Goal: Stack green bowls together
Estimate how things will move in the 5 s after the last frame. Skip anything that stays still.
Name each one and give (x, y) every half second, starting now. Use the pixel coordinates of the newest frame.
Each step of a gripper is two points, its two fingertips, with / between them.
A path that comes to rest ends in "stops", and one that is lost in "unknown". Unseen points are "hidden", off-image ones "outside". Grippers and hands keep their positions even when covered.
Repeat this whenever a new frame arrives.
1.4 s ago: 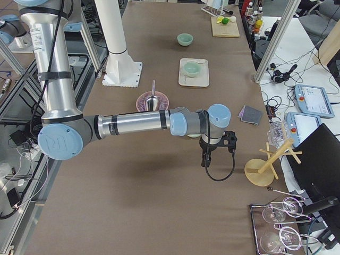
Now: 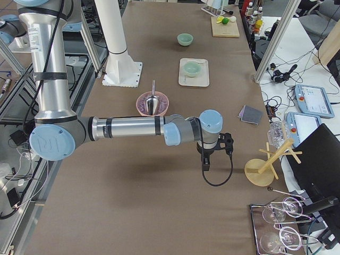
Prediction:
green bowl: (185, 40) (185, 40) (185, 40) (185, 40) (185, 40) (185, 40) (185, 40) (185, 42) (186, 43) (189, 46) (194, 52)
robot's left gripper: outside outside (194, 4)/(195, 9) (193, 13)/(193, 18) (190, 25)/(190, 30) (187, 31)/(187, 36) (186, 33)/(186, 36) (185, 34)/(185, 37) (184, 37)/(184, 37) (189, 41)/(189, 41) (195, 46)/(195, 46)
robot's right gripper: (203, 150)/(204, 168) (204, 147)/(205, 164) (206, 139)/(208, 155) (204, 133)/(206, 148) (201, 131)/(204, 145) (200, 130)/(204, 143) (200, 129)/(204, 143) (200, 129)/(204, 142) (200, 129)/(204, 142) (199, 130)/(203, 143) (198, 131)/(201, 143)

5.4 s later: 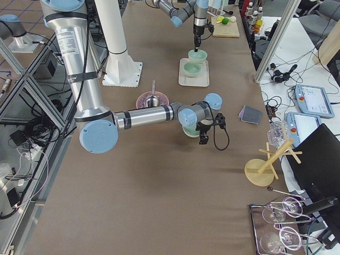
green bowl: (198, 56) (195, 60) (192, 64) (192, 66) stops
green bowl: (193, 129) (193, 129) (193, 129) (194, 129) (195, 129) (198, 125) (205, 103) (206, 82) (202, 64) (200, 63) (198, 61)
robot's left gripper: (195, 53)/(195, 53) (192, 57)/(192, 58) (190, 59)/(190, 60) (189, 60)/(190, 60) (190, 60)/(190, 61) (192, 59)/(193, 62) (197, 46)/(199, 49) (193, 32)/(194, 35) (190, 26)/(190, 29) (189, 23)/(189, 26) (189, 23)/(189, 26)
robot's right gripper: (197, 131)/(201, 143) (197, 131)/(200, 143) (197, 131)/(200, 143) (197, 134)/(199, 143) (197, 138)/(198, 139) (200, 134)/(201, 135) (209, 114)/(209, 114) (205, 87)/(205, 87) (199, 72)/(199, 72) (197, 66)/(197, 67) (196, 66)/(196, 67)

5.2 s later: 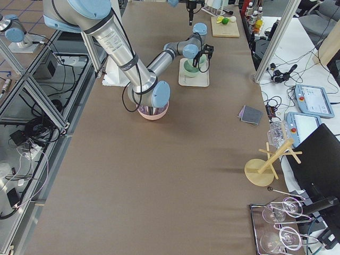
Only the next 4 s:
robot's left gripper: (189, 23)/(189, 26) (189, 23)/(189, 26) (190, 23)/(190, 26) (191, 21)/(191, 24) (193, 13)/(192, 17) (189, 3)/(187, 7) (187, 1)/(186, 6) outside/(187, 1) outside/(187, 0)
robot's right gripper: (195, 67)/(195, 67) (194, 67)/(194, 70) (197, 62)/(194, 72) (206, 72)/(204, 83) (221, 104)/(223, 117) (224, 141)/(230, 158) (215, 165)/(221, 184) (216, 165)/(223, 184) (219, 163)/(226, 181)

